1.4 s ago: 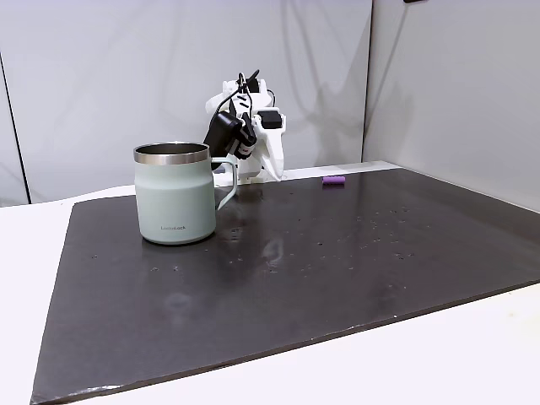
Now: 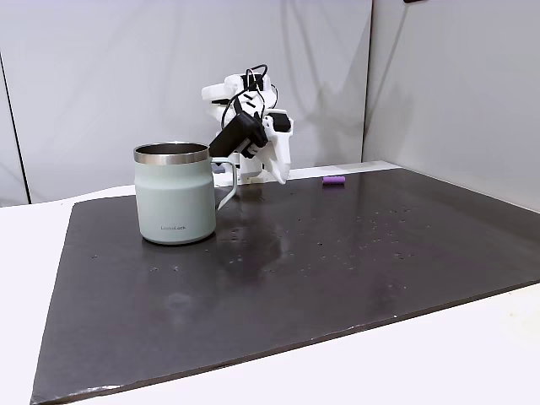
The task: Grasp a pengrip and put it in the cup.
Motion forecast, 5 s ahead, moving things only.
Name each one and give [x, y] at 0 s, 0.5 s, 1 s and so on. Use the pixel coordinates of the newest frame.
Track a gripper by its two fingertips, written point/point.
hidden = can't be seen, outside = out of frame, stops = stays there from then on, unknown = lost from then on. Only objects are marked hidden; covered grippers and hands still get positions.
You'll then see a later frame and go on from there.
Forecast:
purple pen grip: [334, 180] [334, 180] [334, 180] [334, 180] [334, 180] [334, 180] [334, 180] [336, 176] [342, 167] [347, 158] [327, 144]
white robot gripper: [282, 184]/[285, 181] [303, 187]/[305, 184] [327, 189]/[331, 186] [337, 184]/[342, 180] [337, 174]/[339, 170] [334, 171]/[338, 165] [334, 178]/[340, 170] [342, 180]/[344, 171] [347, 172]/[349, 163] [352, 163]/[355, 155] [330, 148]/[333, 142]

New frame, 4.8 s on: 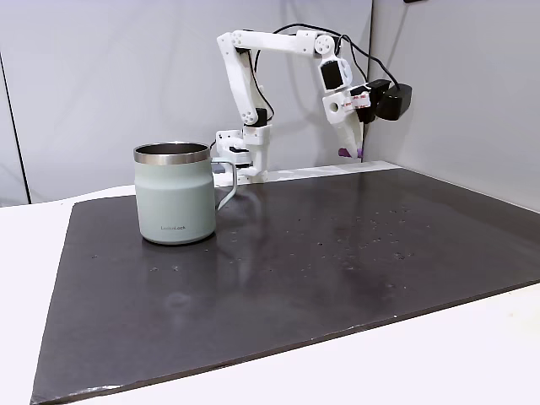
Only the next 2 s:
purple pen grip: [350, 153] [293, 131] [236, 108] [194, 111] hidden
white robot gripper: [355, 158]/[358, 150] [293, 134]/[297, 130] [231, 110]/[236, 111] [186, 113]/[192, 115] [171, 123]/[191, 121]

